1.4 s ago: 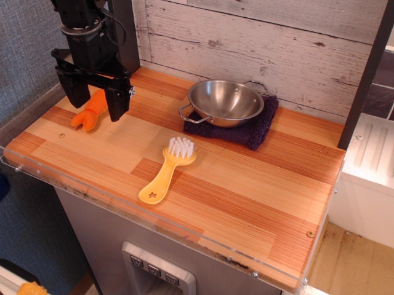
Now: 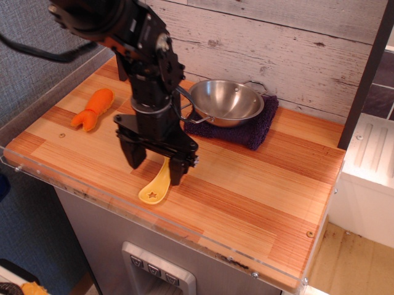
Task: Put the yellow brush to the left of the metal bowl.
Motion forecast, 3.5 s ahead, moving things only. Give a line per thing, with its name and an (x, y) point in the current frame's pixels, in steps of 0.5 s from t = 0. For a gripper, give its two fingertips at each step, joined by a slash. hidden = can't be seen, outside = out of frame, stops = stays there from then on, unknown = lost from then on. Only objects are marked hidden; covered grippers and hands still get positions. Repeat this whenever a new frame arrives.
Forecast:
yellow brush: (168, 170) (149, 142) (130, 114) (115, 85) (129, 88) (146, 99) (150, 100) (150, 100)
black robot gripper: (137, 166)/(175, 183) (126, 141)/(156, 154) (115, 117)/(137, 125) (104, 89)/(121, 95) (117, 94)/(134, 99) (135, 105)/(151, 109) (120, 93)/(143, 100) (93, 81)/(123, 91)

